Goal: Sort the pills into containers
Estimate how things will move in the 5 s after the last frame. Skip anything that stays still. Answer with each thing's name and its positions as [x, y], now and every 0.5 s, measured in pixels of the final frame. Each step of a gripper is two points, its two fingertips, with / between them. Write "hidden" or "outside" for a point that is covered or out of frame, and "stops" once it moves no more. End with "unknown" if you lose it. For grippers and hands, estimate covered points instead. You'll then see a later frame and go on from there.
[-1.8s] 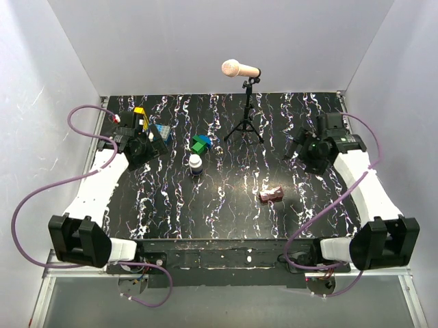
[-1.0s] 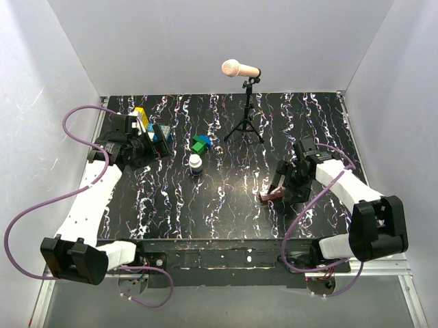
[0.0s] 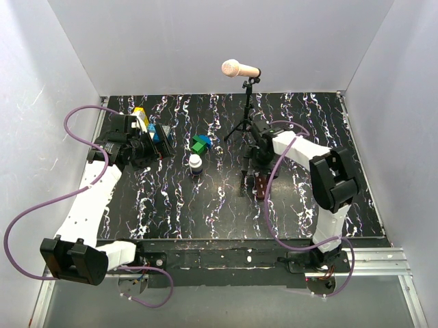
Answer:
dark red pill organizer: [261, 187] [261, 188] [261, 188] [261, 188] [260, 189] [252, 192] [246, 193] [246, 192] [245, 191] [235, 175] [233, 176]
robot's left gripper: [154, 163]/[175, 153] [155, 164]/[177, 155] [157, 166]/[179, 157] [159, 165]/[180, 156] [159, 165]/[180, 156] [160, 165]/[180, 156] [160, 165]/[181, 157] [161, 167]/[181, 159] [163, 166]/[183, 158] [174, 166]/[190, 158] [199, 169]/[213, 161]
robot's right gripper: [245, 177]/[266, 181] [252, 178]/[275, 178] [258, 189]/[280, 189] [258, 193]/[268, 193] [257, 193]/[267, 192] [242, 200]/[252, 197] [241, 202]/[260, 195] [242, 200]/[251, 197] [242, 200]/[251, 196] [235, 185]/[243, 181] [235, 187]/[243, 183]

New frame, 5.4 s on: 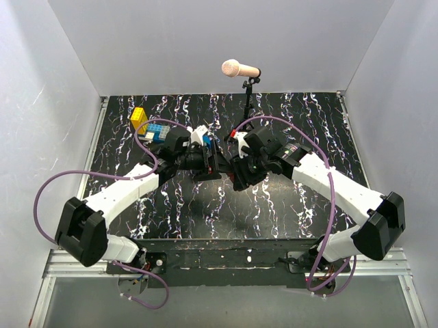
dark red pill organizer: [233, 177] [233, 177] [233, 180] [232, 182] [221, 171] [211, 170] [213, 172] [214, 173] [214, 173] [216, 175] [216, 177]
robot's left gripper: [221, 176]/[234, 170] [229, 172]/[235, 169] [234, 173]/[237, 171] [228, 173]/[232, 172] [214, 163]/[217, 161] [202, 163]/[205, 161] [207, 168]/[210, 165] [209, 168]/[212, 165] [210, 168]/[213, 165] [211, 169]/[214, 166] [212, 171]/[215, 168]
robot's right gripper: [234, 188]/[243, 183] [234, 188]/[243, 184] [236, 189]/[244, 185] [232, 181]/[248, 173] [236, 176]/[254, 165] [226, 176]/[243, 165] [215, 184]/[229, 173] [217, 182]/[226, 175] [218, 182]/[226, 176] [219, 185]/[226, 178] [221, 188]/[227, 182]

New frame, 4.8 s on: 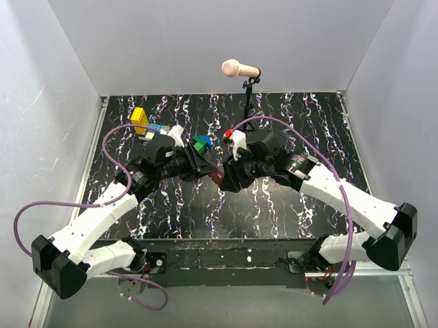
dark red pill organizer: [216, 176] [216, 177] [216, 177] [216, 178] [218, 178] [218, 178] [218, 178] [218, 179] [221, 182] stops
robot's right gripper: [220, 187]/[227, 181] [218, 190]/[231, 178] [220, 186]/[235, 174] [224, 183]/[240, 171] [231, 176]/[248, 165] [232, 173]/[249, 165] [232, 173]/[249, 167] [231, 172]/[247, 168] [231, 178]/[240, 173] [233, 182]/[238, 179] [235, 182]/[235, 182]

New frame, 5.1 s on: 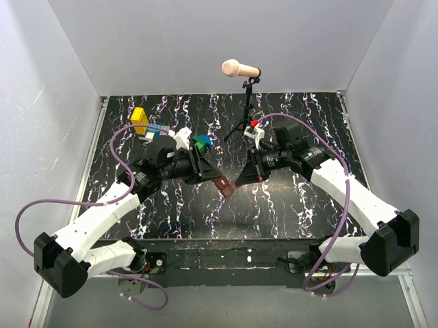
dark red pill organizer: [223, 184] [225, 182] [234, 180] [242, 182] [246, 186] stops
robot's left gripper: [216, 176]/[220, 173] [210, 179]/[226, 171] [207, 176]/[225, 168] [207, 177]/[224, 169] [207, 177]/[224, 169] [206, 176]/[223, 168] [205, 175]/[223, 168] [193, 173]/[216, 168] [165, 173]/[191, 170] [161, 166]/[187, 163] [150, 159]/[177, 154]
robot's right gripper: [236, 182]/[236, 182] [237, 180]/[237, 180] [247, 180]/[247, 180] [255, 184]/[255, 184] [255, 187]/[255, 187] [254, 187]/[262, 190] [255, 180]/[272, 185] [257, 174]/[274, 178] [252, 170]/[271, 172] [230, 162]/[249, 161] [201, 164]/[219, 159]

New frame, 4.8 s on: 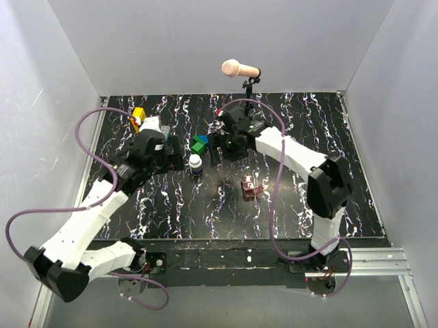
white pill bottle: [196, 165] [196, 165] [196, 164] [194, 162] [198, 163] [206, 168] [215, 178] [219, 187] [222, 182] stops
robot's left gripper: [154, 163]/[181, 159] [147, 162]/[174, 157] [145, 163]/[172, 159] [146, 168]/[173, 163] [149, 168]/[176, 165] [162, 163]/[188, 166] [191, 166]/[207, 179] [210, 174]/[218, 189] [218, 184]/[221, 196] [222, 188]/[224, 195] [224, 187]/[226, 194]
robot's right gripper: [212, 165]/[230, 161] [184, 157]/[204, 151] [189, 165]/[205, 160] [191, 163]/[199, 160] [196, 164]/[205, 162] [209, 171]/[217, 168] [221, 180]/[228, 175] [228, 188]/[231, 184] [228, 183]/[231, 180] [228, 184]/[231, 180] [227, 181]/[234, 175]

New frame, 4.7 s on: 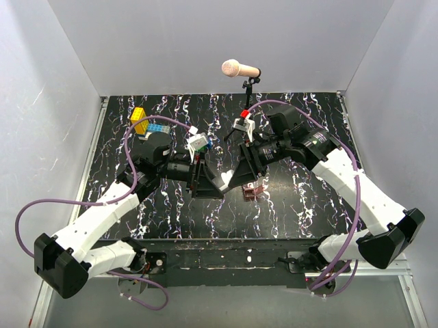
white pill bottle: [222, 182] [224, 177] [228, 171] [228, 170] [228, 170] [228, 171] [228, 172] [232, 179] [237, 183] [238, 183] [235, 177]
robot's left gripper: [223, 188]/[224, 196] [224, 183]/[227, 189] [224, 175]/[231, 183] [220, 173]/[230, 180] [220, 174]/[230, 182] [221, 175]/[230, 183] [222, 176]/[231, 184] [229, 183]/[236, 192] [241, 193]/[243, 201] [240, 191]/[243, 199] [232, 183]/[239, 192]
robot's right gripper: [228, 184]/[231, 181] [229, 169]/[242, 163] [229, 154]/[244, 155] [229, 158]/[240, 164] [228, 161]/[236, 167] [230, 159]/[235, 164] [231, 161]/[235, 164] [237, 169]/[239, 168] [244, 178]/[242, 172] [242, 174]/[243, 163] [239, 151]/[249, 149]

